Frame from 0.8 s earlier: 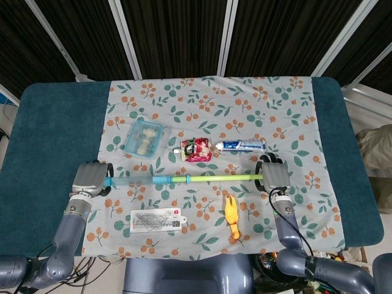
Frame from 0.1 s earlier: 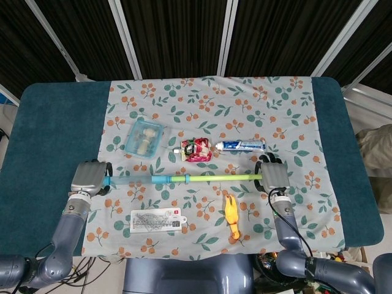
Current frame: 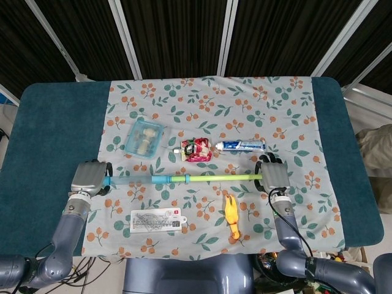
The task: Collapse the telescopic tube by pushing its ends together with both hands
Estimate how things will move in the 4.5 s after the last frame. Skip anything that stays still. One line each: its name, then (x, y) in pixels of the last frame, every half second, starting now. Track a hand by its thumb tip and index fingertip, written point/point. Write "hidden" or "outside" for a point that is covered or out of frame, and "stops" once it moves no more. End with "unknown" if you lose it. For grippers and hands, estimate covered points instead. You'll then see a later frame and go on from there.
green and blue telescopic tube: (187, 179) (187, 179) (187, 180) (189, 181) (190, 182) (191, 182) (192, 183) (193, 184) (195, 182) (195, 180)
left robot hand: (108, 186)/(110, 175) (109, 186)/(110, 175) (114, 186)/(116, 175) (123, 187)/(124, 176) (130, 187)/(133, 176) (136, 188)/(138, 176) (140, 188)/(142, 177) (144, 190)/(147, 174) (137, 192)/(140, 160) (105, 202)/(105, 158)
right robot hand: (256, 180)/(256, 172) (255, 180)/(256, 172) (250, 181)/(250, 173) (244, 183)/(244, 175) (237, 185)/(237, 176) (233, 186)/(233, 177) (231, 187)/(230, 178) (230, 188)/(230, 180) (240, 189)/(238, 165) (275, 198)/(276, 160)

